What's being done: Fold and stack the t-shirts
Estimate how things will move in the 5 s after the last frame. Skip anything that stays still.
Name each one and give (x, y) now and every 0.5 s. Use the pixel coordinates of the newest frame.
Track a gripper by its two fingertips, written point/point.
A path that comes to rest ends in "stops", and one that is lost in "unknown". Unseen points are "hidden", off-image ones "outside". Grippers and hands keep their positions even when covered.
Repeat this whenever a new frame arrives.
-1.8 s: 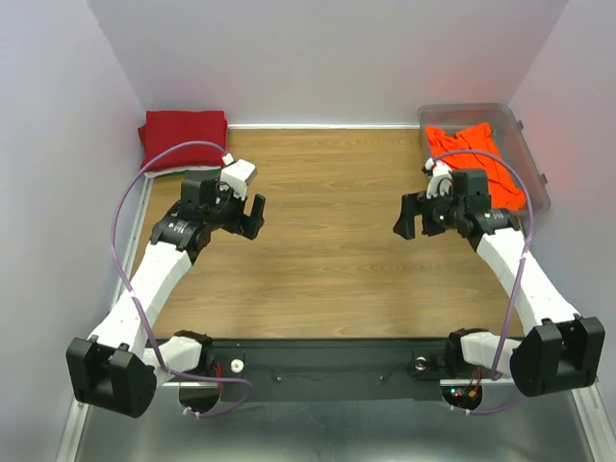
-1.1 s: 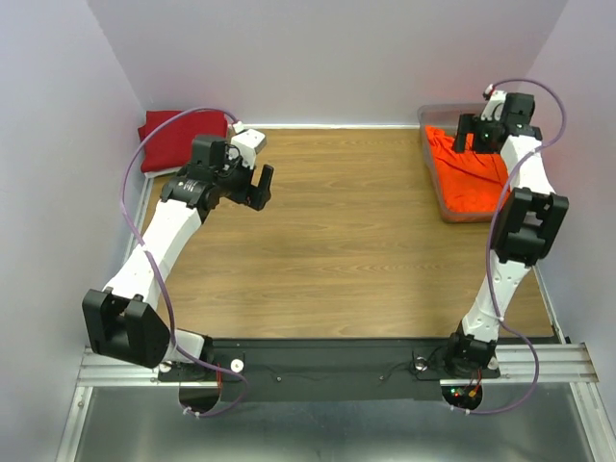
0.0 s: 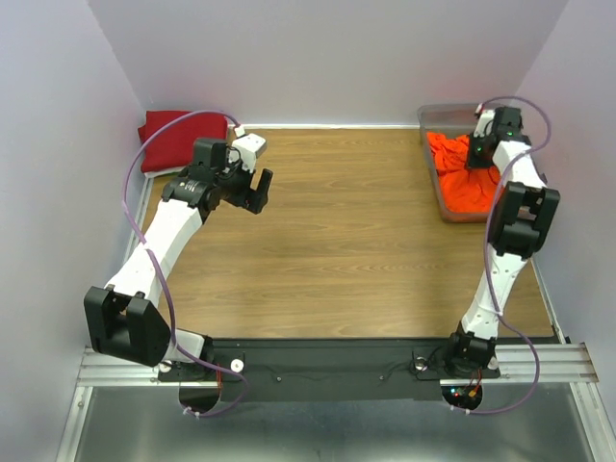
orange t-shirt: (471, 172) (464, 119) (363, 196) (302, 250) (300, 251) (293, 227) (290, 220) (290, 219) (289, 214) (289, 191) (317, 183)
robot's left gripper: (239, 185)/(266, 199) (209, 167)/(235, 174) (203, 159)/(230, 168) (218, 199)/(235, 216) (287, 274)/(287, 281) (270, 219)/(275, 230) (254, 233)/(259, 252) (260, 250)/(260, 272) (259, 246)/(259, 246) (248, 168)/(248, 168) (206, 171)/(206, 171)
robot's right gripper: (467, 166)/(467, 166) (495, 63)/(495, 63) (383, 91)/(391, 83) (368, 221)/(384, 214) (366, 259)/(376, 257) (364, 249)/(366, 249) (345, 244)/(353, 228) (337, 267)/(341, 248) (339, 249)/(339, 249) (354, 142)/(354, 142) (459, 79)/(459, 79)

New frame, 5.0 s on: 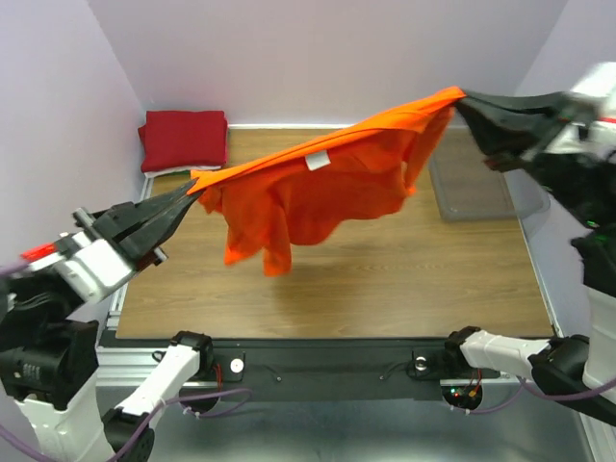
orange t-shirt: (318, 183) (324, 238) (322, 249) (320, 243) (322, 242) (323, 237) (322, 235) (321, 234) (321, 231) (324, 231) (327, 231)
robot's left gripper: (206, 171)/(206, 171) (243, 162)/(243, 162) (184, 219)/(203, 222) (204, 230)/(209, 233) (233, 258)/(234, 260) (247, 294)/(247, 295) (250, 265)/(250, 268) (242, 273)/(242, 274) (266, 307)/(266, 307) (292, 311)/(290, 315) (268, 286)/(267, 303)
robot's right gripper: (459, 79)/(459, 79) (372, 85)/(372, 85) (318, 157)/(336, 137) (360, 226)/(370, 214) (378, 248)/(388, 242) (378, 220)/(387, 214) (374, 197)/(386, 189) (376, 232)/(384, 227) (381, 214)/(389, 210) (382, 210)/(392, 205) (377, 211)/(389, 205)

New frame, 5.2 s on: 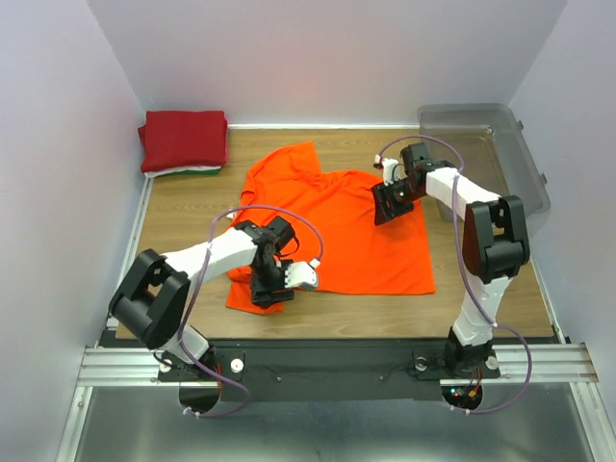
orange t-shirt: (327, 231) (328, 242) (329, 252) (329, 252) (316, 252) (313, 254) (312, 255) (309, 259) (307, 262) (310, 249) (314, 232)
robot's left gripper: (268, 290)/(266, 308) (276, 316)/(276, 316) (297, 312)/(295, 319) (255, 261)/(256, 266) (215, 256)/(218, 258) (227, 225)/(230, 229) (231, 248)/(231, 248) (232, 193)/(236, 198) (236, 198)/(243, 204) (247, 191)/(247, 191) (244, 161)/(244, 161)
robot's right gripper: (376, 223)/(387, 218) (376, 225)/(387, 221) (380, 227)/(390, 222) (385, 223)/(396, 217) (392, 236)/(402, 229) (391, 233)/(399, 227) (392, 252)/(398, 247) (403, 203)/(414, 196) (403, 213)/(410, 209) (407, 199)/(407, 199) (408, 163)/(408, 163)

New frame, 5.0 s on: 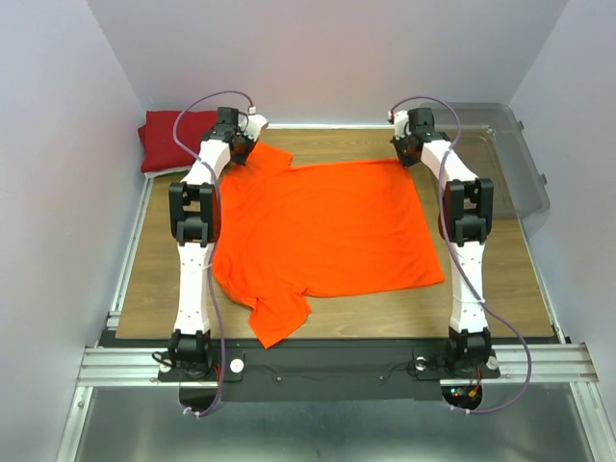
clear plastic bin: (482, 161) (479, 165) (475, 169) stops
robot's left gripper: (244, 161)/(244, 161) (244, 160)/(252, 166) (278, 259)/(277, 274) (284, 282)/(283, 297) (289, 309)/(286, 322) (301, 324)/(297, 336) (241, 249)/(243, 254) (217, 244)/(218, 245) (216, 242)/(217, 243) (214, 241)/(215, 241) (209, 236)/(213, 240)
robot's right gripper: (408, 163)/(408, 163) (385, 169)/(402, 161) (350, 211)/(359, 204) (371, 197)/(380, 193) (339, 208)/(346, 204) (314, 227)/(320, 222) (298, 232)/(304, 227) (302, 214)/(309, 209) (265, 257)/(267, 253) (273, 304)/(275, 301) (269, 309)/(272, 301)

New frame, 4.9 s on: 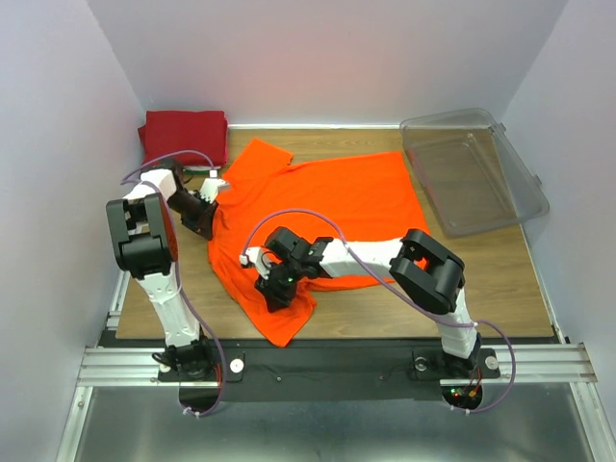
orange t-shirt: (308, 230) (307, 230) (307, 230) (302, 234) (301, 235) (301, 235) (303, 248) stops
robot's left gripper: (211, 237)/(212, 238) (211, 254)/(214, 260) (226, 276)/(227, 280) (208, 281)/(211, 290) (213, 234)/(217, 243) (222, 246)/(227, 253) (217, 262)/(221, 270) (228, 159)/(237, 169) (250, 156)/(262, 161) stops
robot's right gripper: (271, 309)/(273, 301) (264, 283)/(267, 278) (290, 262)/(293, 260) (290, 266)/(294, 263) (320, 235)/(327, 229) (378, 258)/(385, 253) (383, 289)/(388, 284) (385, 180)/(395, 175) (389, 176)/(400, 173) (388, 176)/(404, 172) (395, 175)/(408, 173)

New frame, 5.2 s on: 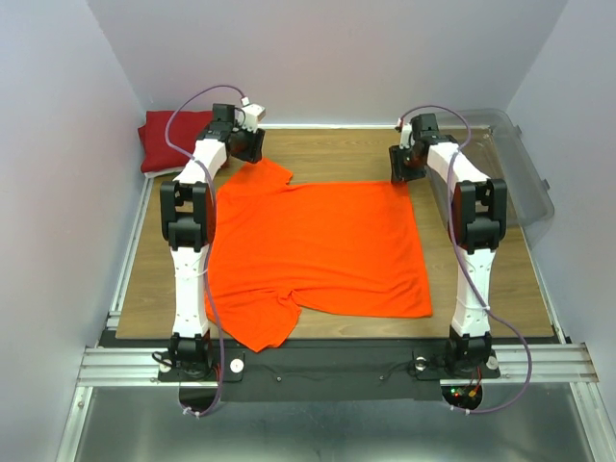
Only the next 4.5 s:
orange t-shirt: (306, 251) (306, 251) (307, 251) (307, 250) (305, 247) (304, 245) (304, 256) (304, 260) stops
robot's left gripper: (249, 153)/(261, 158) (246, 148)/(261, 154) (248, 153)/(263, 157) (259, 157)/(259, 157) (250, 129)/(250, 129) (245, 153)/(245, 153) (235, 177)/(235, 177) (234, 239)/(234, 239) (231, 239)/(233, 241) (238, 220)/(249, 232)
robot's right gripper: (396, 182)/(408, 180) (400, 185)/(405, 184) (400, 184)/(400, 184) (395, 182)/(395, 182) (396, 170)/(396, 170) (399, 168)/(399, 168) (406, 178)/(406, 178) (404, 210)/(404, 210) (410, 220)/(411, 219) (404, 206)/(412, 198)

